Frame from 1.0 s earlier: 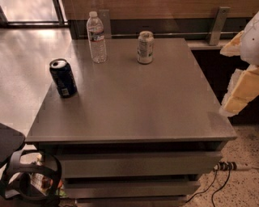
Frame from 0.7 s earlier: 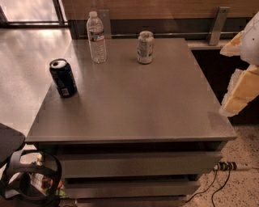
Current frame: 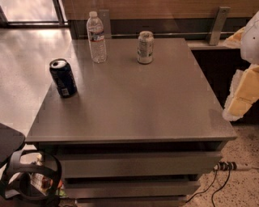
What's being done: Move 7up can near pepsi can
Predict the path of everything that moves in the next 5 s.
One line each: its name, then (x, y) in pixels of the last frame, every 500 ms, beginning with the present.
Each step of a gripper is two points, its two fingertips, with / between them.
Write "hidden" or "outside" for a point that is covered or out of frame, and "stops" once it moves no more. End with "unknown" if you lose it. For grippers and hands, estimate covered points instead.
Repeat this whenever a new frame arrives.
robot gripper: (226, 117)/(224, 44) (211, 104)/(220, 38) (196, 90)/(217, 33) (182, 75)/(211, 27) (167, 57)/(202, 19) (166, 56)/(200, 19) (162, 51)/(194, 18) (155, 50)/(184, 20) (148, 48)/(174, 21) (143, 51)/(169, 27) (139, 54)/(163, 33)

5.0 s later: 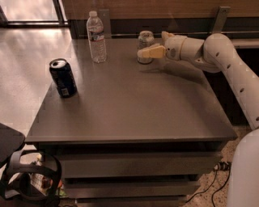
white 7up can: (145, 47) (145, 47) (144, 47) (143, 48) (142, 44) (137, 42) (127, 46) (117, 56) (104, 68) (96, 80) (91, 87)
robot gripper: (139, 54)/(163, 33) (137, 50)/(154, 36) (138, 46)/(147, 39) (136, 47)/(145, 40) (135, 43)/(144, 35) (130, 41)/(139, 33) (120, 46)/(128, 37) (108, 56)/(117, 45) (96, 70)/(102, 56) (89, 84)/(94, 67) (85, 90)/(90, 73)

